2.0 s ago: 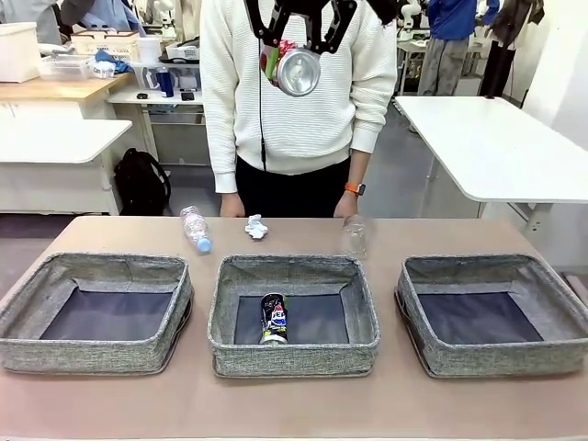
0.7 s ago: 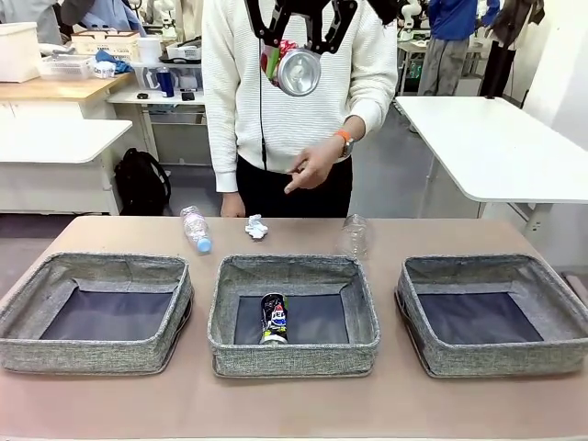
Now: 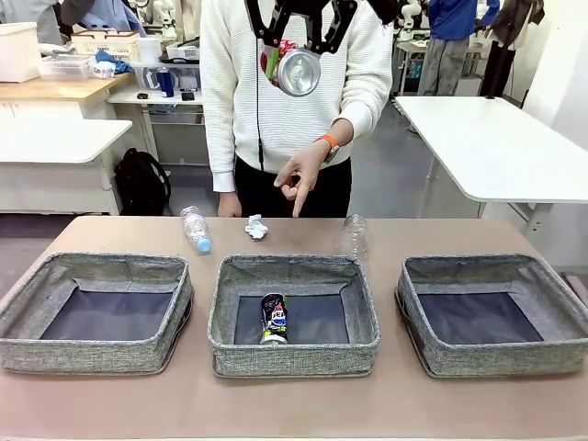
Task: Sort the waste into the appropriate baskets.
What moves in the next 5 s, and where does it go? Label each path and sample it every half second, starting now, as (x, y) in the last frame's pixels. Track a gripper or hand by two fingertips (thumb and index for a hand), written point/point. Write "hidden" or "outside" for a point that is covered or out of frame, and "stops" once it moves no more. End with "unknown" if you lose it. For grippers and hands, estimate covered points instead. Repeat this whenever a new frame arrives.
red soda can: (290, 68) (288, 112) (293, 172) (298, 232) (312, 288) (321, 311) stops
black Pepsi can: (274, 321) (274, 321) (274, 321) (274, 321) (266, 323) (261, 324) stops
hand on the left: (239, 219)/(231, 230) (236, 220)/(229, 231) (237, 220)/(230, 231) (238, 220)/(231, 231) (239, 220)/(231, 231) (236, 221)/(229, 231) (227, 223)/(220, 233) (221, 224)/(215, 234) (221, 223)/(215, 234) (234, 223)/(227, 233) (243, 223)/(235, 233)
hand on the right: (275, 185)/(295, 217) (274, 186)/(293, 218) (275, 186)/(294, 219) (276, 187)/(295, 219) (278, 189)/(297, 220) (300, 196)/(313, 221) (327, 214)/(335, 227) (329, 220)/(336, 230) (325, 219)/(332, 230) (331, 220)/(338, 230) (336, 221)/(344, 231)
robot's right gripper: (298, 81)/(275, 77) (294, 124)/(273, 123) (300, 251)/(283, 253) (304, 267)/(290, 269) (315, 256)/(279, 262) (316, 255)/(278, 259) (295, 229)/(268, 204) (401, 212)/(431, 156) (506, 206)/(531, 158) (519, 205)/(540, 155) (517, 207)/(538, 158)

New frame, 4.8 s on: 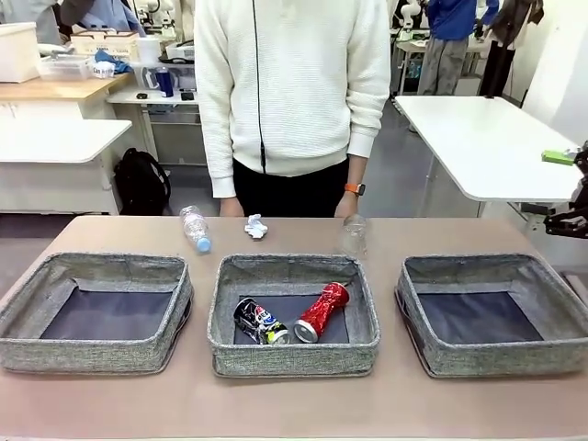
hand on the left: (243, 223)/(235, 233) (242, 223)/(235, 233) (240, 209)/(225, 220) (236, 185)/(207, 198) (234, 185)/(203, 197) (234, 185)/(203, 196) (236, 185)/(205, 196) (239, 186)/(209, 198) stops
robot's left gripper: outside outside outside outside outside (50, 152)/(25, 200) (161, 194)/(115, 211) (162, 196)/(116, 213) (197, 210)/(161, 226) (203, 227)/(167, 236) (212, 232)/(177, 241)

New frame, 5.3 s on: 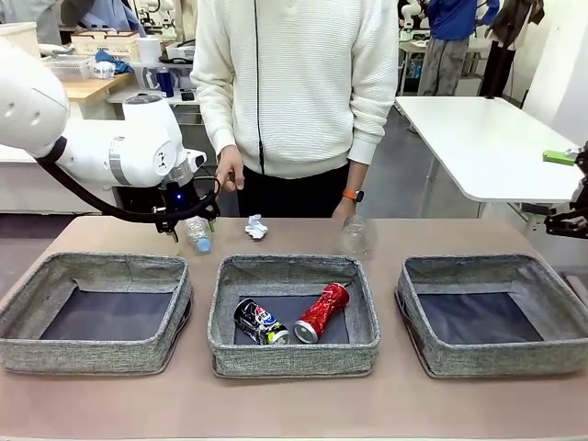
plastic bottle with blue cap: (196, 228) (193, 228) (192, 225) (175, 199) (141, 196) (147, 190) (194, 157) (267, 106) (290, 86) (300, 74) (300, 72)
hand on the left: (241, 189)/(213, 199) (241, 189)/(213, 199) (239, 189)/(212, 199) (232, 202)/(224, 210) (220, 220)/(214, 231) (217, 222)/(211, 232) (217, 223)/(211, 233) (219, 224)/(213, 234) (231, 222)/(225, 233) (246, 220)/(239, 231) (245, 216)/(243, 224)
hand on the right: (332, 221)/(339, 232) (332, 221)/(339, 232) (331, 221)/(338, 232) (327, 220)/(334, 231) (317, 219)/(324, 230) (312, 218)/(320, 229) (314, 218)/(321, 229) (319, 219)/(326, 230) (328, 219)/(336, 230) (339, 220)/(346, 231) (339, 220)/(347, 232)
robot's left gripper: (207, 236)/(180, 243) (195, 241)/(195, 241) (199, 237)/(191, 240) (181, 222)/(173, 224) (149, 207)/(137, 210) (147, 207)/(135, 210) (211, 164)/(197, 166) (288, 119)/(270, 120) (308, 92)/(291, 94) (312, 89)/(295, 91) (312, 86)/(295, 88)

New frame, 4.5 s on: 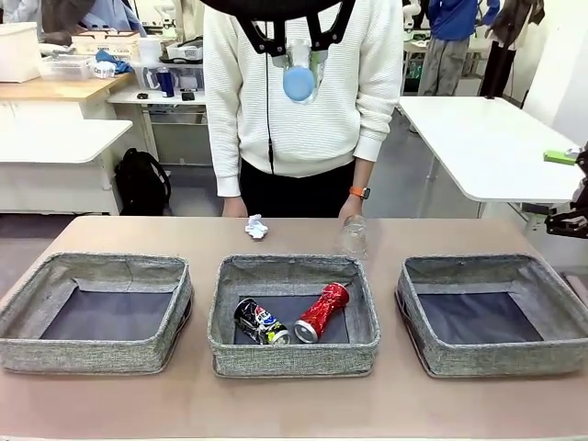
plastic bottle with blue cap: (300, 74) (300, 72) (300, 71) (300, 71) (300, 71) (300, 71) (243, 86) (93, 168) (15, 262) (39, 267) (69, 298)
hand on the left: (246, 220)/(239, 231) (245, 216)/(243, 224) (243, 212)/(246, 217) (207, 205)/(174, 208) (178, 205)/(130, 209) (172, 204)/(123, 209) stops
robot's left gripper: (312, 89)/(295, 91) (312, 86)/(295, 88) (312, 86)/(295, 88) (312, 86)/(295, 88) (312, 86)/(295, 88) (312, 87)/(295, 89) (273, 102)/(257, 103) (103, 187)/(87, 189) (31, 276)/(13, 279) (49, 282)/(33, 287) (80, 269)/(16, 285)

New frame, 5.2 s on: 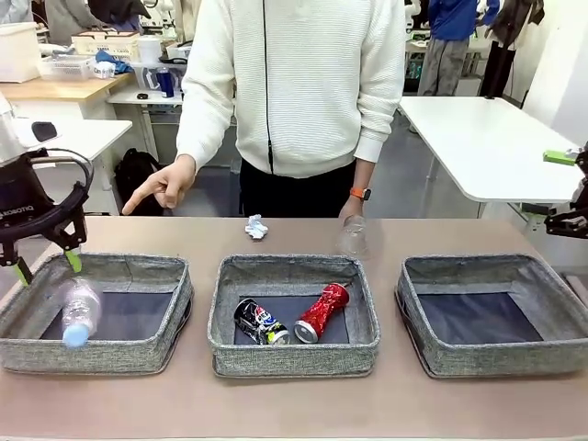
plastic bottle with blue cap: (81, 311) (100, 313) (115, 314) stops
hand on the left: (171, 206)/(123, 213) (196, 201)/(176, 209) (217, 202)/(217, 210) (218, 219)/(213, 230) (214, 222)/(207, 232) (224, 224)/(217, 234) (233, 223)/(226, 234) stops
hand on the right: (339, 220)/(346, 231) (328, 219)/(336, 230) (317, 218)/(325, 229) (307, 218)/(315, 229) (309, 219)/(317, 230) (319, 220)/(327, 230) (319, 207)/(318, 216) (322, 187)/(334, 206) (325, 171)/(353, 198) stops
robot's left gripper: (80, 267)/(20, 282) (91, 251)/(26, 270) (119, 195)/(76, 231) outside outside outside stops
robot's right gripper: (518, 207)/(539, 158) (518, 207)/(539, 158) (518, 207)/(539, 158) (517, 207)/(539, 158) (517, 207)/(539, 158) (517, 207)/(539, 158) (517, 207)/(539, 158) (517, 207)/(539, 158) (517, 207)/(539, 158) (498, 199)/(496, 156) (386, 206)/(350, 187)

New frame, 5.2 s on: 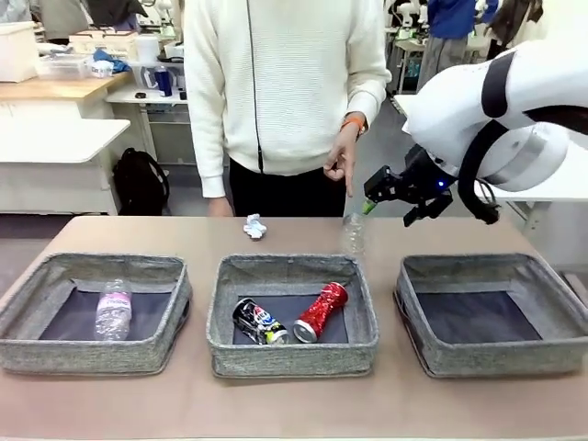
clear plastic cup: (354, 237) (354, 237) (354, 237) (355, 237) (356, 237) (356, 238) (357, 239) (358, 239) (358, 238) (394, 234) (420, 231)
hand on the right: (324, 169)/(351, 197) (325, 170)/(350, 198) (324, 169)/(349, 197) (323, 169)/(347, 196) (321, 168)/(346, 195) (321, 169)/(345, 196) (320, 170)/(344, 197) (320, 170)/(344, 198) (320, 170)/(344, 198) (327, 195)/(343, 213) (331, 217)/(339, 226)
robot's right gripper: (399, 227)/(361, 213) (404, 232)/(364, 223) (391, 221)/(355, 207) (380, 231)/(346, 219) (370, 250)/(337, 237) (370, 249)/(339, 238) (363, 248)/(343, 241) (361, 247)/(345, 241) (363, 246)/(347, 240) (411, 242)/(393, 232) (426, 241)/(405, 230)

